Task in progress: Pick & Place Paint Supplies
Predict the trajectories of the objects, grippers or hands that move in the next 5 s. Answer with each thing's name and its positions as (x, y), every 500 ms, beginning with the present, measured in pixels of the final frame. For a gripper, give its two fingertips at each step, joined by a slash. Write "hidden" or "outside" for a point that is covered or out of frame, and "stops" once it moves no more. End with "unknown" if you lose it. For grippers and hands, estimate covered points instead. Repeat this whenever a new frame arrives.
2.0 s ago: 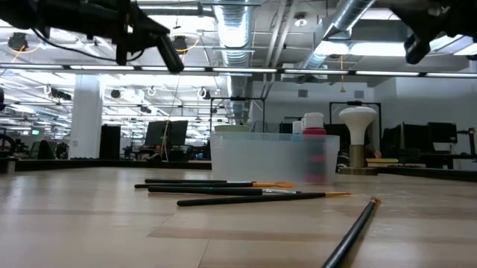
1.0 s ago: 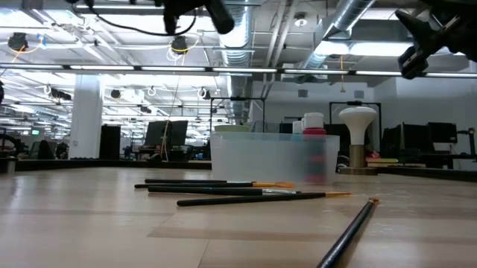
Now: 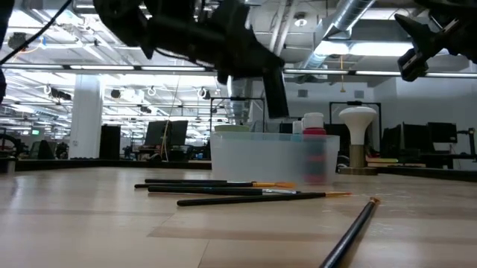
small black paint bottle: (274, 88) (279, 116) (278, 124) (279, 129) (281, 140) (281, 146) stops
robot's left gripper: (279, 70)/(284, 65) (285, 99)/(290, 96) (285, 104)/(290, 102) (285, 108)/(290, 106) (289, 120)/(294, 118) (288, 127)/(293, 126) (287, 128)/(292, 127) (285, 115)/(293, 113) (221, 5)/outside outside (47, 45)/outside

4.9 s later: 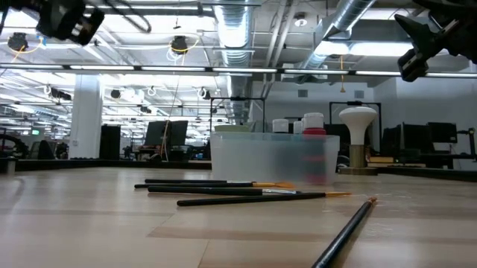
small red paint bottle: hidden hidden hidden hidden hidden hidden hidden hidden hidden (139, 70) (171, 82)
robot's left gripper: (51, 35)/outside (32, 78)/outside (20, 94)/outside (13, 74)/outside (36, 81)/outside (23, 63)/outside (14, 86)/outside (14, 92)/outside (0, 98)/outside (85, 76)/(60, 66) (222, 37)/(219, 30)

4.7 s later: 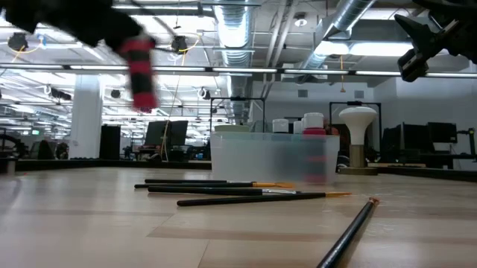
small red paint bottle: (139, 70) (192, 89) (245, 109) (285, 132) (284, 137) (282, 142) (283, 147) stops
robot's left gripper: (156, 44)/(145, 35) (257, 52)/(258, 47) (289, 81)/(292, 78) (295, 108)/(298, 106) (292, 110)/(296, 108) (292, 119)/(295, 119) (293, 119)/(297, 119) (295, 111)/(300, 110) (256, 31)/(251, 17) outside outside

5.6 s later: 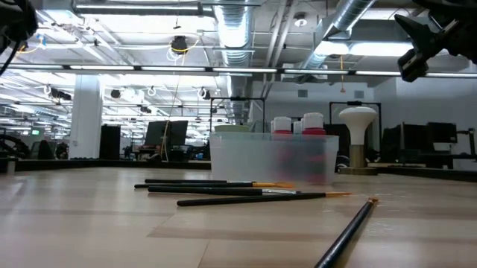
large purple paint bottle: hidden hidden hidden hidden hidden (253, 100) (256, 116) (258, 128) (260, 130) stops
robot's left gripper: outside outside outside outside (194, 13)/(194, 5) (253, 49)/(255, 43) (265, 70)/(267, 66) (269, 87)/(271, 84) (270, 88)/(272, 84) (272, 84)/(274, 80) (271, 79)/(273, 75)

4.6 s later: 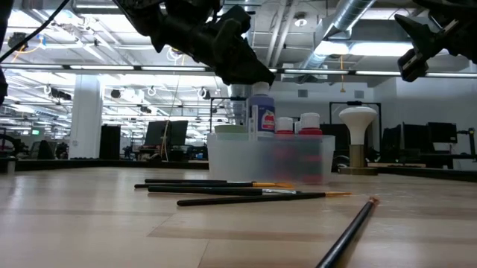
large teal paint bottle: hidden hidden hidden hidden hidden hidden hidden hidden (215, 39) (219, 63) (226, 103)
robot's left gripper: (273, 83)/(275, 79) (268, 69)/(271, 64) outside outside outside outside outside outside outside (227, 34)/(228, 27) (237, 66)/(238, 62)

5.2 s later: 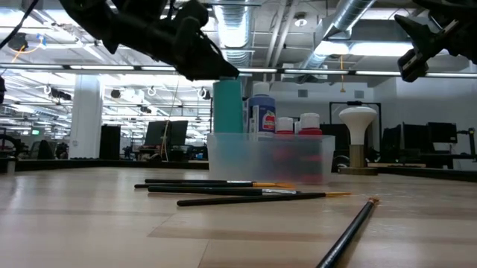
large teal paint bottle: (228, 119) (230, 128) (232, 136) stops
robot's left gripper: (238, 76)/(239, 74) (239, 93)/(241, 90) (242, 86)/(246, 81) outside outside outside outside outside (106, 21)/(106, 21) (109, 45)/(109, 45) (111, 48)/(111, 48)
robot's right gripper: outside/(397, 17) (412, 0)/(397, 17) (412, 0)/(397, 17) (412, 0)/(397, 17) outside outside outside outside outside outside outside

